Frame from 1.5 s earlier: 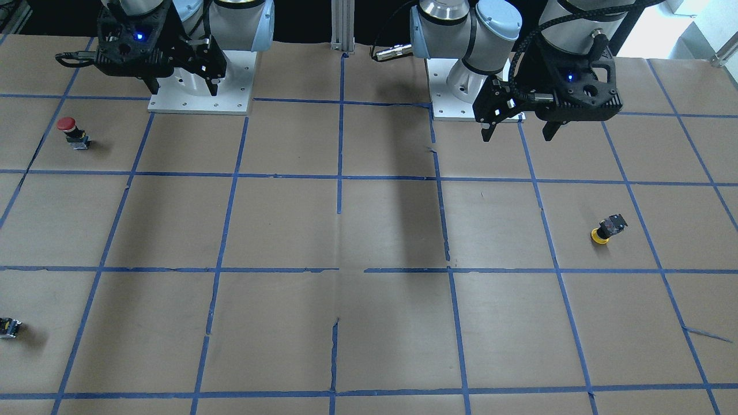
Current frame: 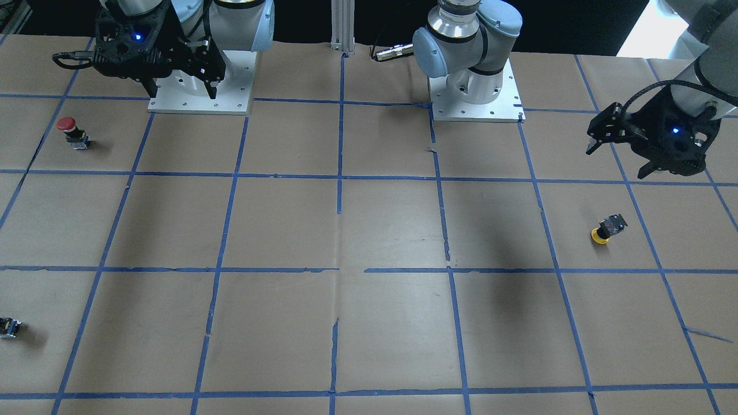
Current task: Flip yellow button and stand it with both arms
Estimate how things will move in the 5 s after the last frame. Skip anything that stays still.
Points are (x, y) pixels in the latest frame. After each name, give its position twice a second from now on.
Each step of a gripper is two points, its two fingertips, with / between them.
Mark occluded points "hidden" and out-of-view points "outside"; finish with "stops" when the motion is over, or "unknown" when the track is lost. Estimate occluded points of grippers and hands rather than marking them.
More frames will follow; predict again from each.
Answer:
yellow push button: (609, 228) (609, 228) (609, 228) (609, 228) (609, 228) (609, 228) (605, 227) (581, 217) (516, 182) (452, 147) (396, 121)
robot's left gripper: (636, 173)/(589, 151) (651, 202)/(611, 175) (641, 232)/(612, 201) (629, 239)/(608, 206) (625, 240)/(606, 207) (621, 238)/(604, 211) (616, 232)/(607, 217) (592, 227)/(583, 212) (524, 196)/(516, 179) (459, 153)/(456, 133) (397, 126)/(396, 102)
robot's right gripper: (212, 95)/(158, 94) (211, 95)/(158, 93) (211, 95)/(157, 93) (210, 95)/(157, 93) (211, 95)/(158, 94) (211, 97)/(157, 95) (228, 104)/(179, 100) (248, 113)/(207, 104) (268, 117)/(236, 105) (280, 131)/(250, 116) (305, 130)/(285, 110)

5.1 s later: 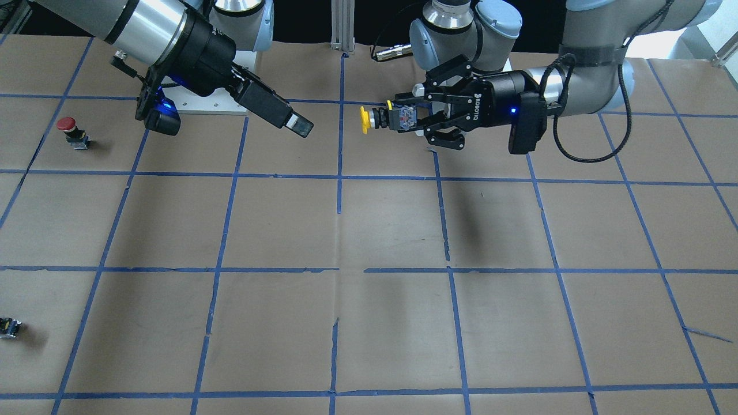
yellow push button: (389, 118) (376, 112) (364, 107) (354, 102) (353, 102) (352, 101) (352, 97) (351, 95) (321, 112) (290, 130) (244, 150)
robot's left gripper: (390, 123)/(389, 99) (368, 112)/(368, 86) (359, 112)/(359, 85) (358, 111)/(358, 83) (357, 110)/(358, 82) (357, 108)/(357, 80) (357, 107)/(357, 78) (357, 106)/(357, 78) (364, 120)/(365, 63) (370, 126)/(371, 63) (393, 140)/(392, 80)
robot's right gripper: (308, 128)/(288, 107) (326, 117)/(308, 94) (341, 110)/(323, 90) (346, 114)/(329, 94) (340, 122)/(325, 101) (341, 120)/(327, 100) (341, 118)/(330, 100) (342, 110)/(336, 102) (341, 111)/(335, 103) (307, 131)/(303, 123) (240, 173)/(232, 168)

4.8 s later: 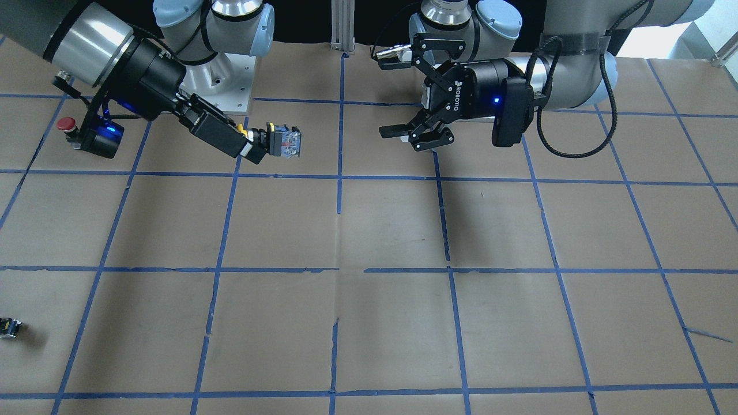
yellow push button: (272, 141) (206, 162) (140, 184) (88, 199) (53, 205) (44, 210) (40, 213) (44, 216) stops
robot's left gripper: (379, 129)/(379, 67) (412, 157)/(411, 100) (434, 191)/(425, 142) (450, 221)/(431, 180) (503, 235)/(469, 211) (557, 234)/(507, 222) (550, 215)/(494, 211) (551, 205)/(495, 202) (555, 169)/(498, 168) (561, 160)/(504, 164) (564, 159)/(506, 163)
robot's right gripper: (267, 157)/(262, 150) (199, 187)/(189, 185) (145, 193)/(130, 198) (105, 204)/(89, 213) (73, 203)/(60, 215) (59, 206)/(49, 218) (56, 210)/(47, 222) (61, 207)/(48, 223) (61, 197)/(36, 228) (44, 183)/(7, 216) (20, 152)/outside

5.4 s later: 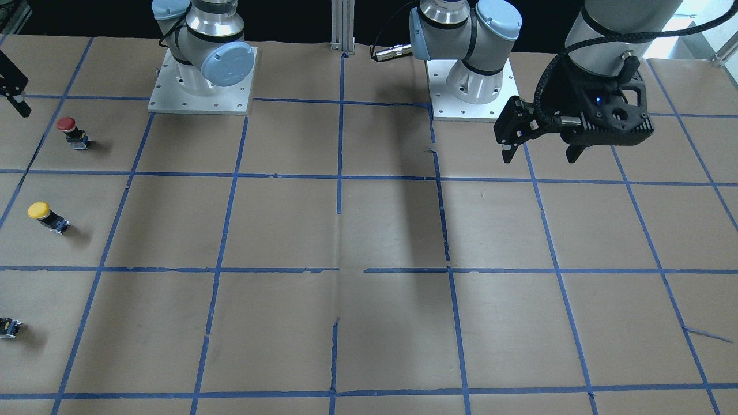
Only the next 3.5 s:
robot's right gripper: (29, 116)/outside (66, 105)/(17, 107) (94, 113)/(45, 110) (138, 131)/(85, 124) (206, 139)/(153, 133) (200, 129)/(146, 121) (198, 127)/(144, 118) (199, 123)/(145, 115)

